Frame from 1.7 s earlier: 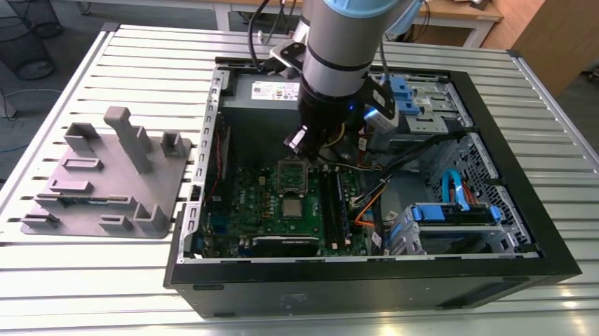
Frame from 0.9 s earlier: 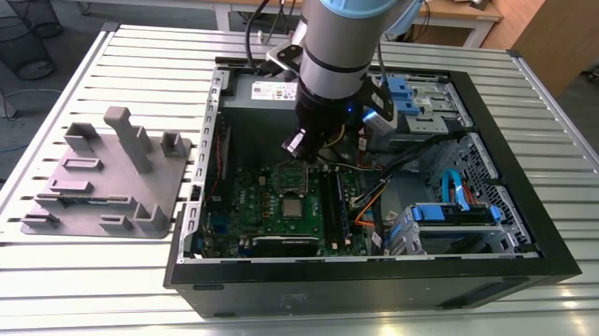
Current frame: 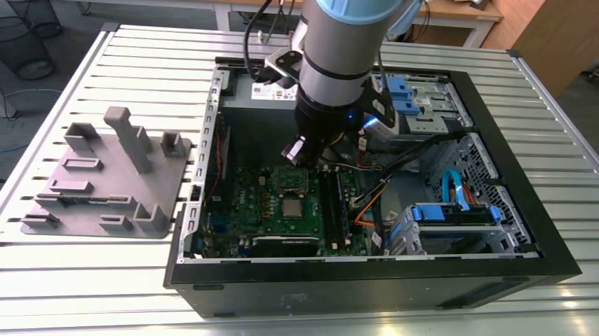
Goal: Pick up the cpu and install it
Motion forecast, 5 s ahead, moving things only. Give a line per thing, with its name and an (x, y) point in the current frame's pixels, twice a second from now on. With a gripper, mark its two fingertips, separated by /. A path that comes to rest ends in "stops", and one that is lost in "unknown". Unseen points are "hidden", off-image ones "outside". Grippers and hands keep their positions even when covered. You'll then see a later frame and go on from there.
metal CPU socket cover: (292, 182) (292, 185) (292, 196) (292, 208) stops
gripper: (311, 170)/(311, 170) (312, 176)/(312, 176) (312, 181)/(312, 181) (313, 183)/(312, 183) (313, 184)/(312, 184) (313, 184)/(312, 184) (313, 184)/(312, 184) (311, 185)/(311, 185) (306, 186)/(306, 187) stops

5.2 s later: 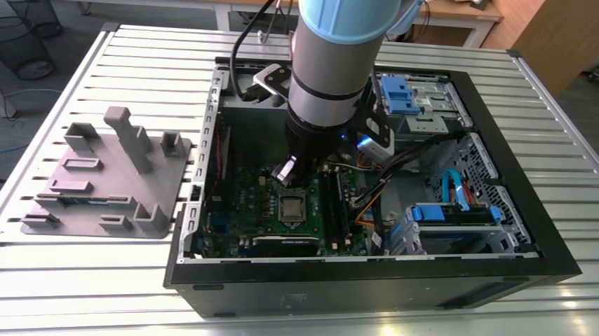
gripper: (305, 189)/(305, 189) (305, 189)/(305, 189) (305, 189)/(305, 189) (306, 184)/(305, 184) (305, 180)/(305, 181) stops

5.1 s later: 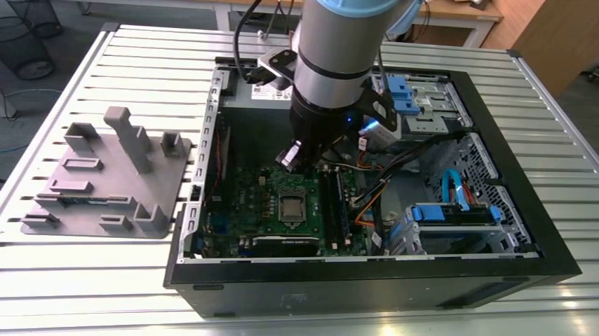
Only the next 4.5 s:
gripper: (308, 177)/(308, 177) (313, 175)/(313, 176) (314, 170)/(313, 170) (314, 166)/(313, 166) stops

